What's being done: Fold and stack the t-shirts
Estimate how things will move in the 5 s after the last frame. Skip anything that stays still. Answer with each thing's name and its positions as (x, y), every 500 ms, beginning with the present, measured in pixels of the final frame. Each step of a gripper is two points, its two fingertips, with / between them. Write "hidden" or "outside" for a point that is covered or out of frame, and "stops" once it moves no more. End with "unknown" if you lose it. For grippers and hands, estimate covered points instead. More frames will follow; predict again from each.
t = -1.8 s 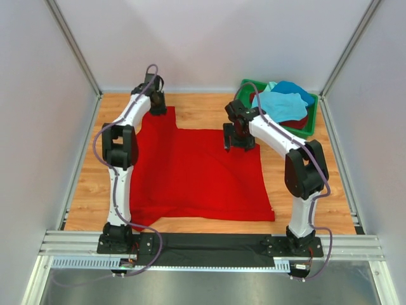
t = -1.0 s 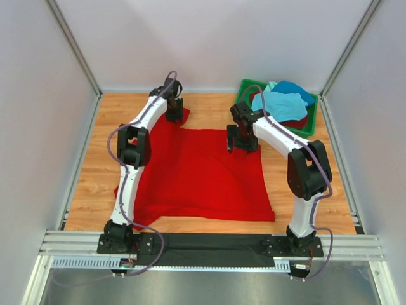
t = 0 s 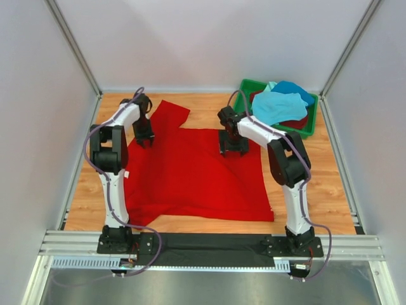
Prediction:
red t-shirt: (188, 170) (171, 165) (171, 165) (171, 165) (166, 155) (166, 154) (166, 154) (167, 154) (171, 154) (175, 153) (177, 153)
robot's left gripper: (144, 149)/(150, 147) (127, 145)/(133, 142) (126, 145)/(132, 144) (129, 144)/(134, 142) (128, 128)/(133, 125) (121, 134)/(128, 130) (133, 167)/(141, 164) (130, 167)/(137, 164) (135, 169)/(142, 167) (124, 173)/(130, 170) (112, 176)/(119, 173)
robot's right gripper: (225, 157)/(240, 156) (195, 165)/(210, 165) (227, 134)/(236, 136) (218, 142)/(227, 144) (206, 119)/(218, 119) (205, 103)/(223, 105) (211, 168)/(225, 167) (222, 167)/(229, 167) (236, 159)/(250, 157) (172, 173)/(187, 170) (161, 187)/(169, 186)

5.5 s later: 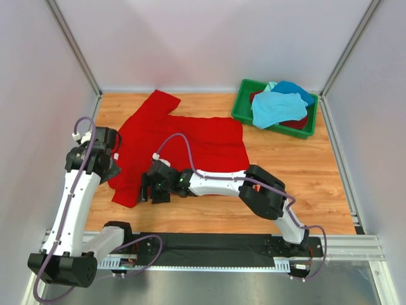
red t-shirt: (177, 153) (177, 153) (176, 157) (175, 159) (174, 157) (170, 152) (169, 149) stops
robot's left gripper: (105, 179)/(111, 176) (98, 180)/(105, 176) (92, 177)/(99, 173) (111, 172)/(120, 169) (134, 172)/(140, 170) (130, 148)/(136, 146) (126, 185)/(130, 182) (136, 213)/(138, 211) (138, 219)/(144, 211) (135, 217)/(142, 208) (139, 211)/(139, 211)
robot's right gripper: (139, 200)/(152, 201) (139, 194)/(147, 196) (161, 208)/(161, 208) (172, 208)/(185, 202) (213, 163)/(227, 161) (214, 152)/(226, 150) (227, 162)/(241, 160) (232, 169)/(242, 172) (231, 173)/(242, 176) (231, 174)/(241, 177) (231, 177)/(242, 180)

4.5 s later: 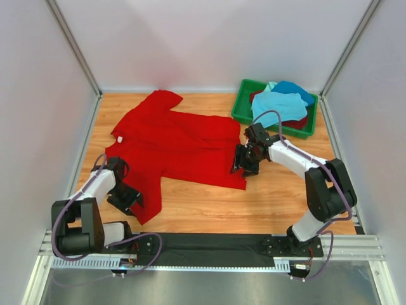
red t-shirt: (169, 149) (169, 149) (169, 148) (169, 148) (169, 148) (171, 152) (174, 157) (175, 156) (174, 152) (173, 149) (175, 153)
robot's left gripper: (135, 217)/(142, 208) (139, 211)/(139, 211) (133, 200)/(133, 200) (133, 200)/(133, 200) (130, 196)/(130, 196) (116, 192)/(116, 192) (106, 199)/(106, 199) (108, 181)/(108, 181) (110, 155)/(110, 155) (107, 167)/(107, 167) (112, 179)/(112, 179)
robot's right gripper: (231, 174)/(241, 177) (231, 177)/(242, 180) (237, 176)/(244, 178) (238, 181)/(247, 182) (243, 182)/(243, 182) (242, 181)/(242, 181) (249, 205)/(249, 205) (247, 184)/(247, 184) (243, 170)/(243, 170) (243, 174)/(243, 174) (235, 193)/(246, 196)

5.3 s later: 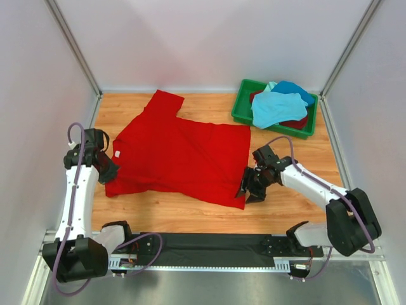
red t-shirt: (176, 155) (176, 155) (176, 155) (176, 156) (175, 156) (164, 107) (164, 100) (175, 130) (176, 143) (177, 156) (177, 168)
robot's left gripper: (113, 179)/(113, 179) (114, 179)/(114, 179) (114, 179)/(114, 179) (107, 179)/(107, 179) (95, 180)/(95, 180) (87, 68)/(87, 68) outside (92, 126)/(92, 126) (101, 195)/(101, 195) (108, 200)/(108, 200) (111, 188)/(111, 188)
robot's right gripper: (235, 199)/(245, 203) (239, 200)/(245, 207) (239, 205)/(245, 209) (242, 211)/(242, 211) (241, 210)/(241, 210) (228, 80)/(228, 80) (259, 24)/(259, 24) (237, 150)/(237, 150) (257, 213)/(257, 213) (256, 206)/(256, 206) (249, 187)/(249, 187)

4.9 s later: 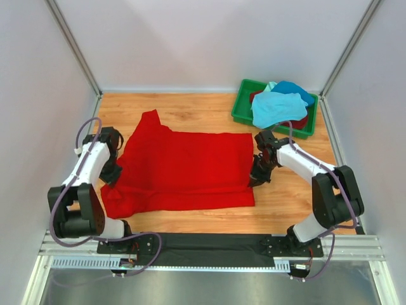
red t-shirt: (177, 168) (177, 167) (177, 166) (177, 166) (177, 165) (178, 165) (178, 165) (178, 165) (180, 166) (190, 169) (190, 169)
robot's left gripper: (111, 188)/(111, 188) (112, 180)/(112, 180) (118, 172)/(118, 172) (119, 170)/(119, 170) (122, 168)/(122, 168) (101, 168)/(120, 158) (97, 198)/(110, 183) (105, 212)/(113, 194) (104, 214)/(111, 199) (100, 206)/(107, 191) (107, 163)/(124, 151)
robot's right gripper: (249, 188)/(249, 188) (248, 185)/(248, 185) (248, 185)/(248, 185) (248, 184)/(248, 184) (250, 184)/(250, 184) (251, 178)/(264, 181) (250, 199)/(262, 205) (246, 196)/(256, 203) (255, 204)/(255, 204) (267, 207)/(267, 207) (256, 191)/(271, 196)

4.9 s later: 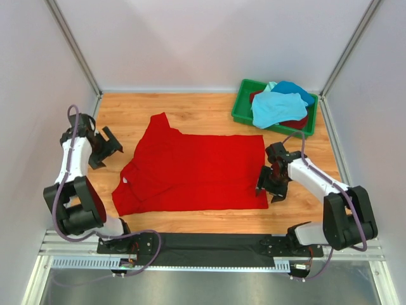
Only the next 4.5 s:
red t-shirt: (190, 169) (189, 169) (185, 167) (176, 161) (176, 161) (176, 161) (176, 162) (177, 162) stops
robot's left gripper: (105, 166)/(122, 153) (120, 161)/(136, 153) (131, 157)/(131, 157) (117, 149)/(125, 146) (110, 168)/(119, 163) (122, 181)/(126, 179) (112, 194)/(112, 194) (103, 198)/(104, 197) (119, 187)/(121, 185) (129, 193)/(133, 187)
robot's right gripper: (257, 197)/(270, 202) (252, 153)/(258, 155) (245, 149)/(250, 150) (232, 134)/(239, 134) (240, 160)/(254, 160) (238, 189)/(240, 189) (241, 196)/(241, 196) (244, 195)/(245, 195) (239, 175)/(252, 177) (239, 177)/(252, 179)

